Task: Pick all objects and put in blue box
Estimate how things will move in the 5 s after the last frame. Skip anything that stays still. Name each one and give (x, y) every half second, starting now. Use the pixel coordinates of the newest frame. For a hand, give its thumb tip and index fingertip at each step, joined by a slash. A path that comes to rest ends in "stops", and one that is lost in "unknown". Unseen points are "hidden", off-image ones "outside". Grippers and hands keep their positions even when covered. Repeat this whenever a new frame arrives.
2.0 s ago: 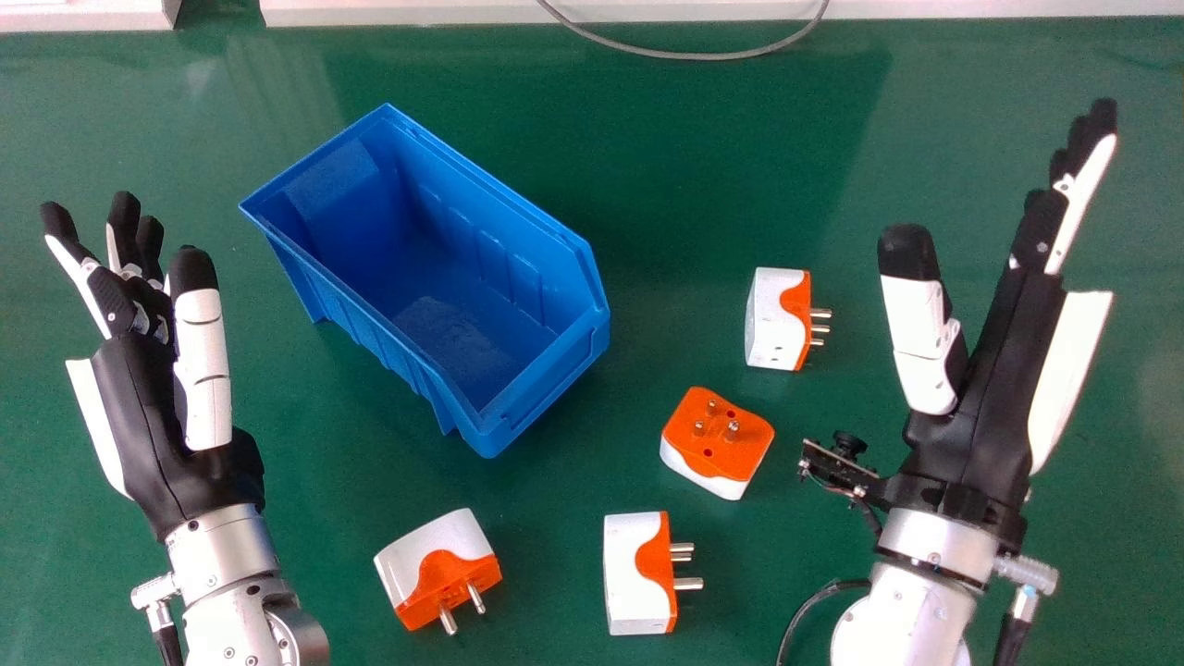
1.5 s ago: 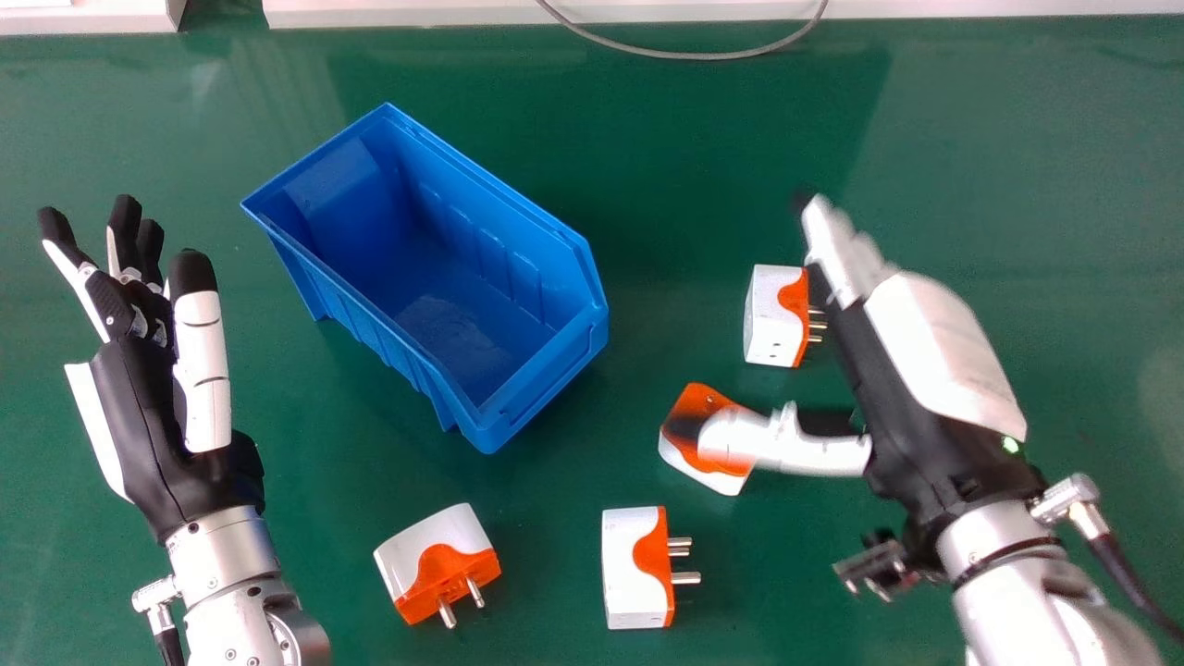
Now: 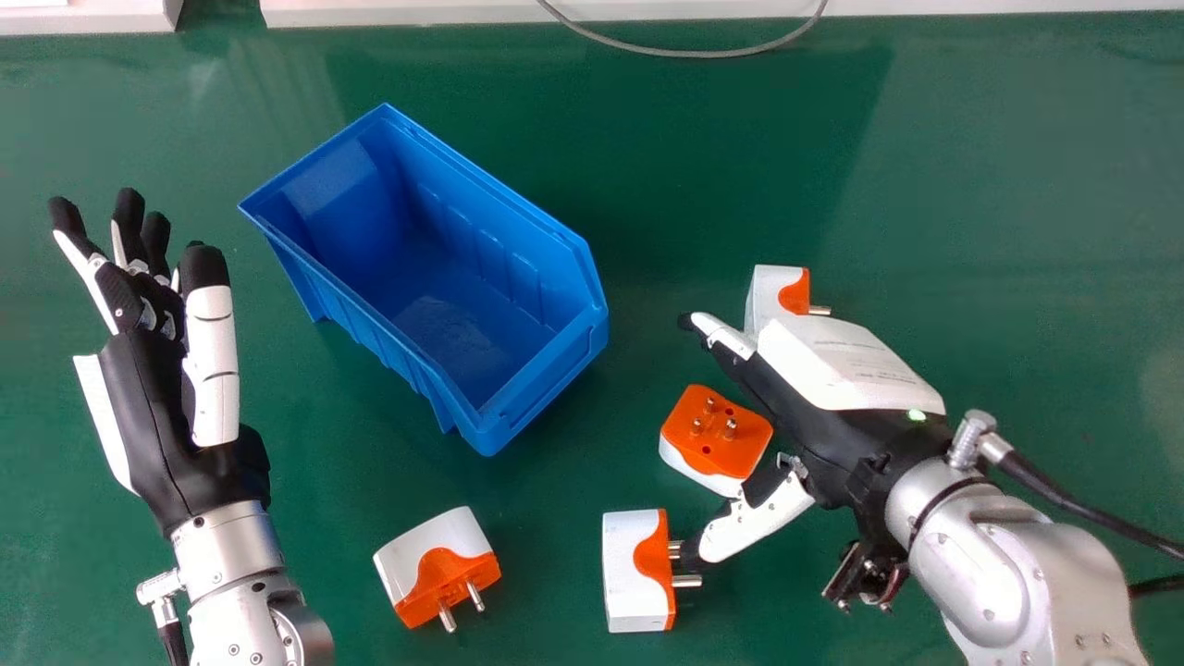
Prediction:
white and orange plug adapter: (714, 442) (714, 442) (709, 440) (704, 435) (702, 429) (695, 424) (679, 419) (679, 386) (673, 360) (629, 304) (562, 288)
white and orange plug adapter: (781, 318) (781, 318) (775, 302) (770, 290) (768, 289) (772, 288) (777, 286) hidden hidden hidden hidden
right robot hand: (683, 553)/(686, 322) (692, 552)/(680, 328) (689, 526)/(660, 327) (683, 504)/(650, 335) (680, 497)/(651, 353) (666, 486)/(652, 382) (651, 481)/(640, 377) (647, 451)/(639, 338) (636, 428)/(625, 309) (589, 362)/(576, 247) (517, 302)/(495, 185)

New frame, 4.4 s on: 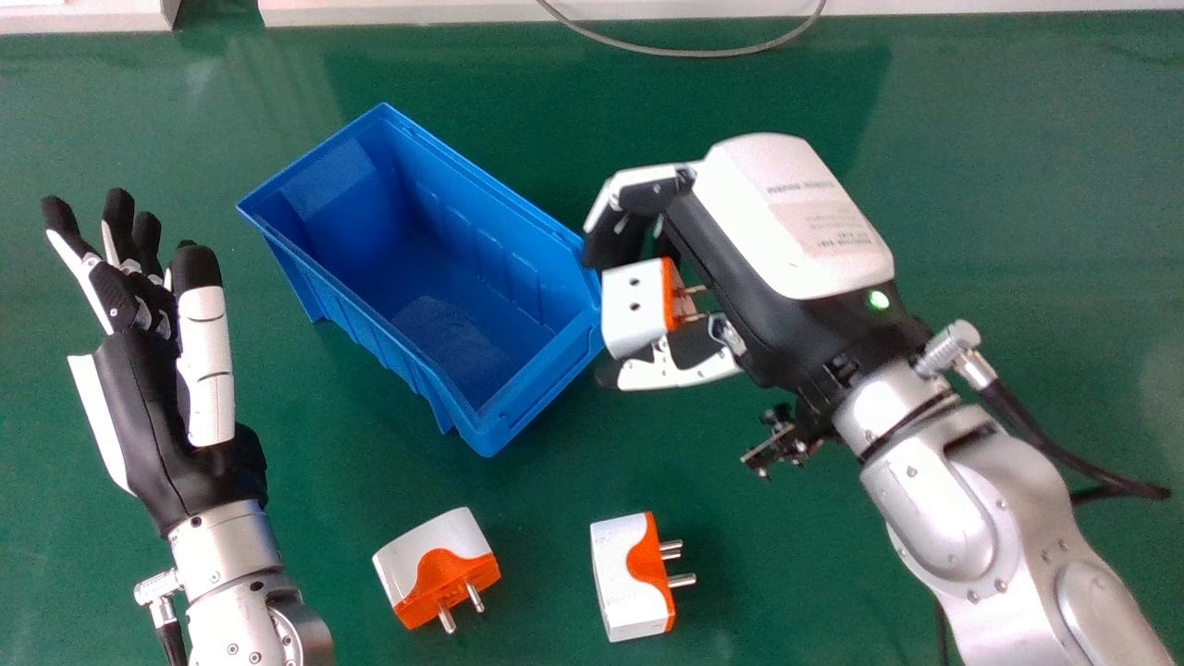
white and orange plug adapter: (642, 307) (575, 291) (490, 291) (422, 309) stops
left robot hand: (194, 253)/(52, 204) (198, 244)/(56, 194) (200, 236)/(56, 186) (199, 234)/(51, 183) (199, 248)/(51, 199) (204, 261)/(57, 213) (207, 268)/(63, 221) (211, 266)/(69, 218) stops
right robot hand: (603, 374)/(592, 259) (531, 314)/(511, 198) (468, 286)/(439, 177) (437, 290)/(400, 189) (471, 290)/(439, 173) (569, 453)/(544, 334) (635, 597)/(610, 479) (656, 646)/(600, 465) (667, 664)/(581, 426) (635, 664)/(562, 483) (609, 652)/(572, 533)

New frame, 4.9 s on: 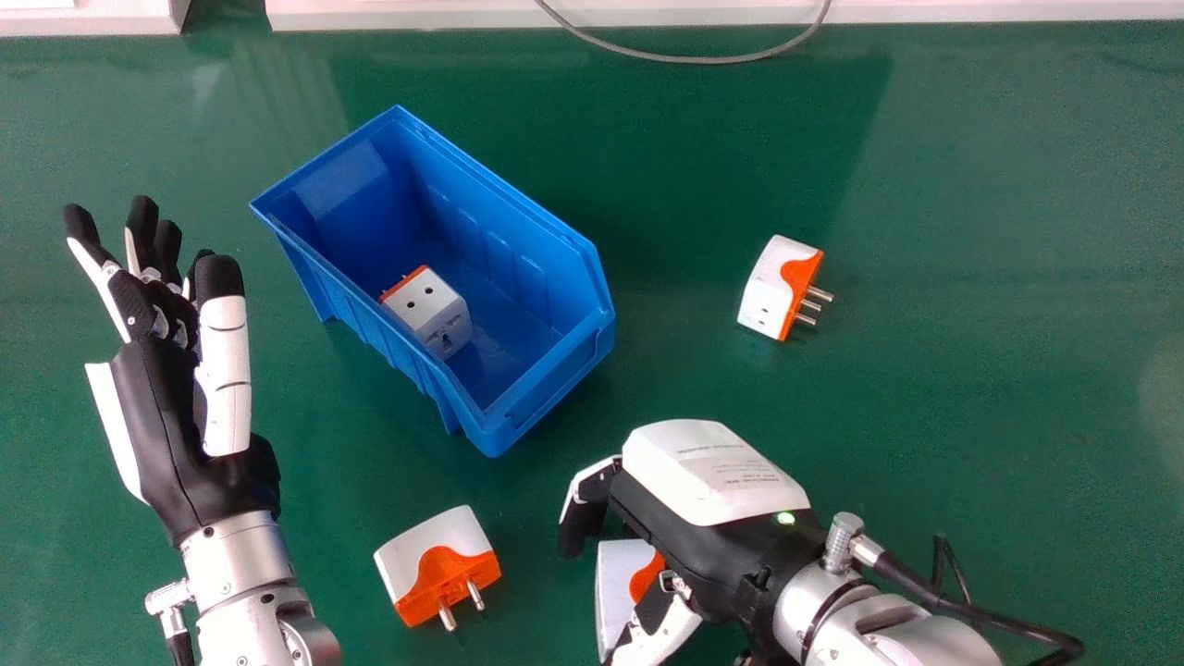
white and orange plug adapter: (422, 309) (422, 309) (422, 309) (422, 309) (422, 309) (422, 309) (422, 309) (397, 296) stops
white and orange plug adapter: (636, 601) (644, 524) (652, 446) (660, 368) (584, 264) (511, 239) (493, 246) (458, 323) (450, 346) stops
left robot hand: (218, 263)/(74, 213) (216, 263)/(72, 215) (213, 264)/(70, 218) (211, 265)/(68, 220) (223, 243)/(81, 198) (221, 230)/(77, 181) (214, 228)/(67, 179) (213, 236)/(65, 187) (211, 246)/(62, 197) stops
right robot hand: (609, 664)/(570, 549) (611, 596)/(581, 469) (612, 525)/(592, 389) (614, 455)/(603, 309) (534, 351)/(525, 204) (463, 318)/(449, 184) (447, 320)/(429, 199) (446, 326)/(392, 119) (492, 490)/(393, 237) (529, 656)/(387, 401) (488, 664)/(327, 502)

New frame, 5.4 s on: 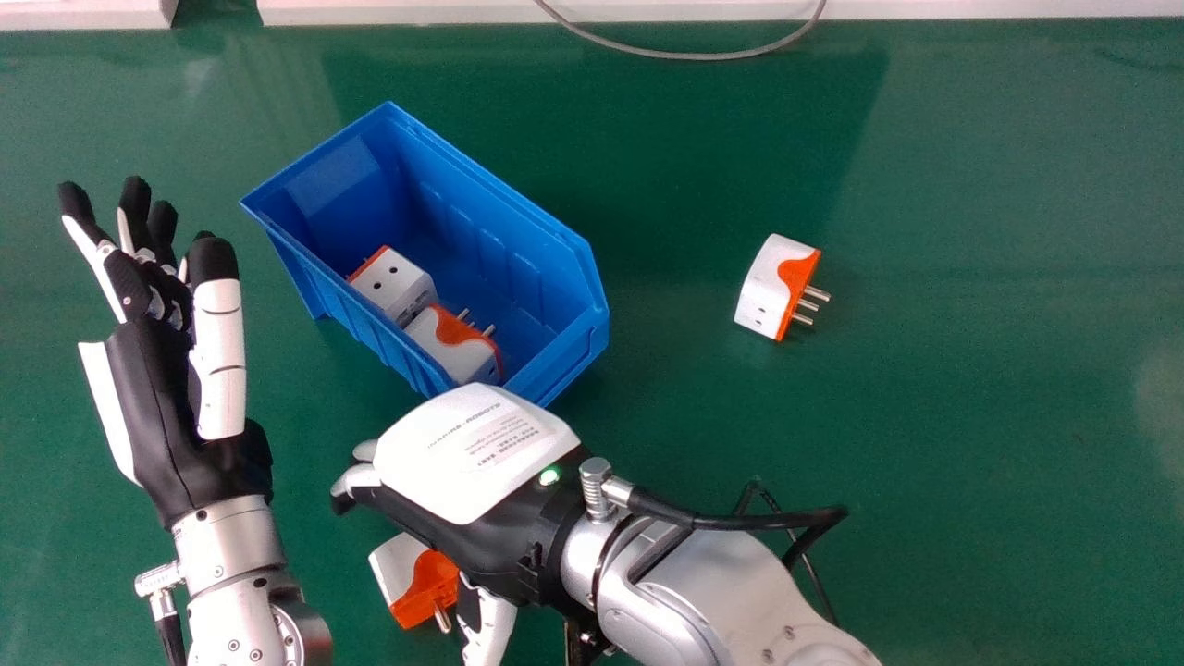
white and orange plug adapter: (435, 568) (418, 572) (383, 560) (380, 470) (403, 335) (494, 165) (481, 218) (483, 264) (495, 287) stops
right robot hand: (474, 664)/(340, 503) (451, 654)/(379, 532) (399, 637)/(346, 518) (383, 557)/(335, 420) (388, 435)/(350, 266) (471, 252)/(465, 107) (472, 293)/(459, 172) (463, 315)/(414, 141) (467, 299)/(456, 48) (591, 261)/(660, 2) (720, 318)/(782, 91)

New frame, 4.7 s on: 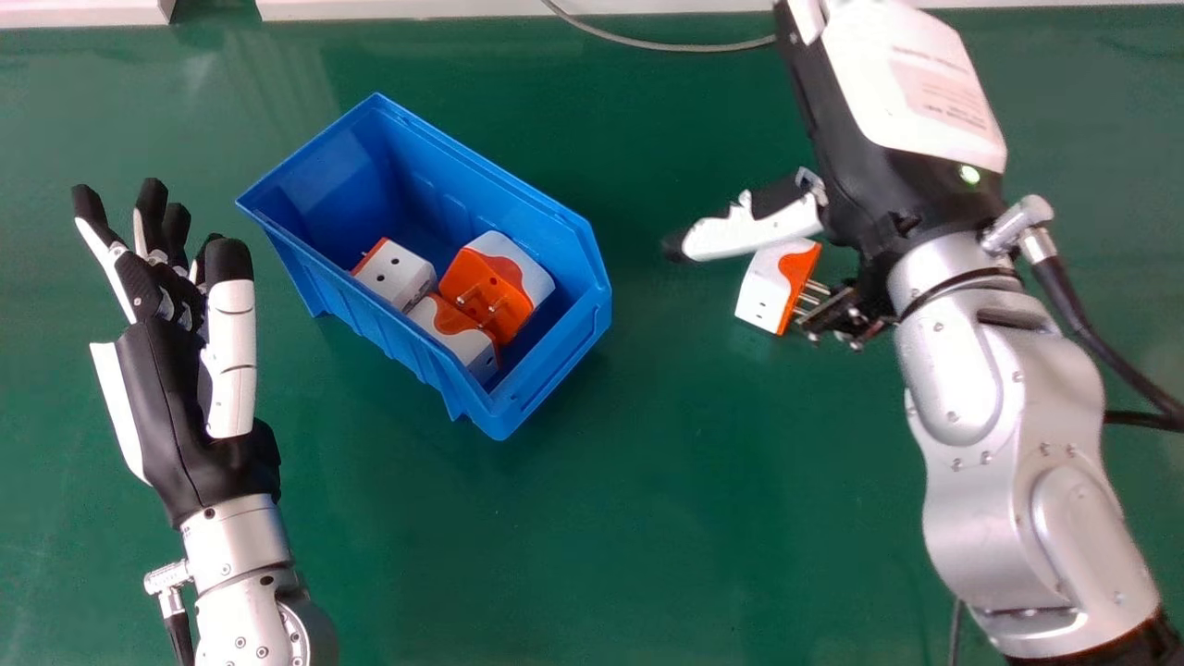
white and orange plug adapter: (779, 285) (779, 285) (779, 285) (780, 294) (782, 308) (784, 323) (784, 326) (784, 326) (784, 329) (771, 364) (751, 372)
right robot hand: (672, 246)/(770, 0) (753, 366)/(790, 152) (721, 369)/(736, 175) (711, 361)/(716, 189) (716, 347)/(718, 195) (721, 332)/(721, 200) (708, 354)/(729, 148) (727, 424)/(744, 221) (746, 418)/(746, 236) (710, 405)/(716, 313) (694, 411)/(696, 318)

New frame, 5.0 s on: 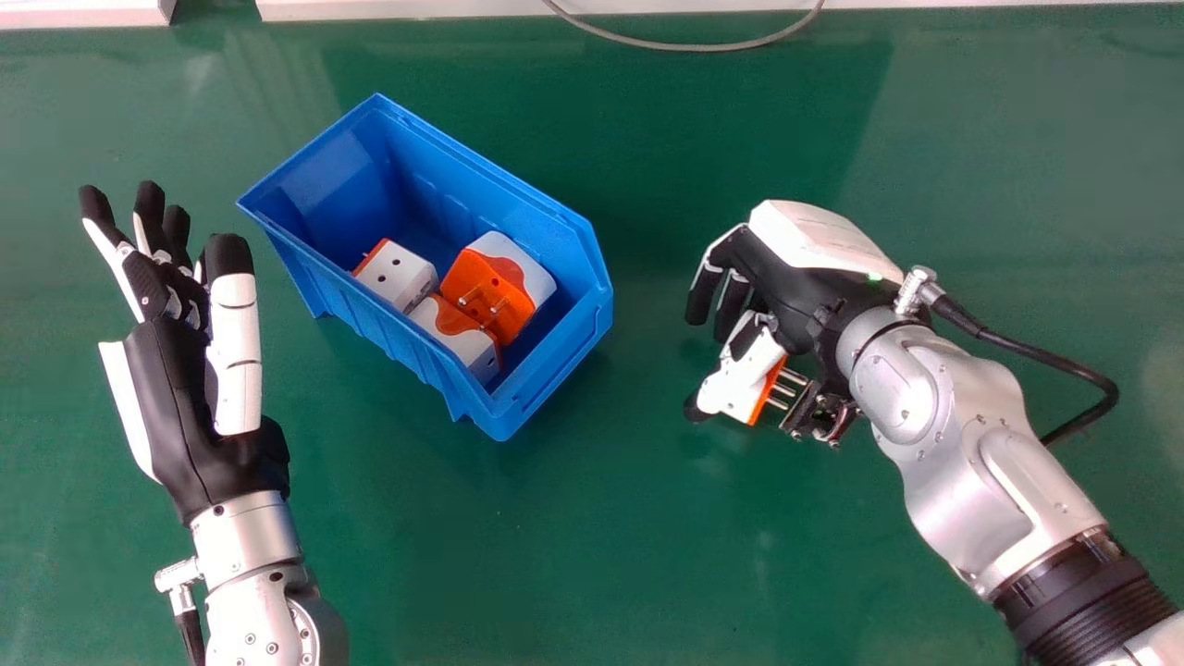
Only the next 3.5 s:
white and orange plug adapter: (751, 372) (729, 318) (684, 223) (564, 213) (490, 229) (481, 225) (498, 305) (488, 335)
right robot hand: (694, 411)/(696, 318) (672, 359)/(673, 259) (613, 288)/(626, 155) (494, 295)/(494, 146) (429, 310)/(419, 167) (428, 297)/(420, 165) (436, 312)/(392, 63) (431, 321)/(397, 7)

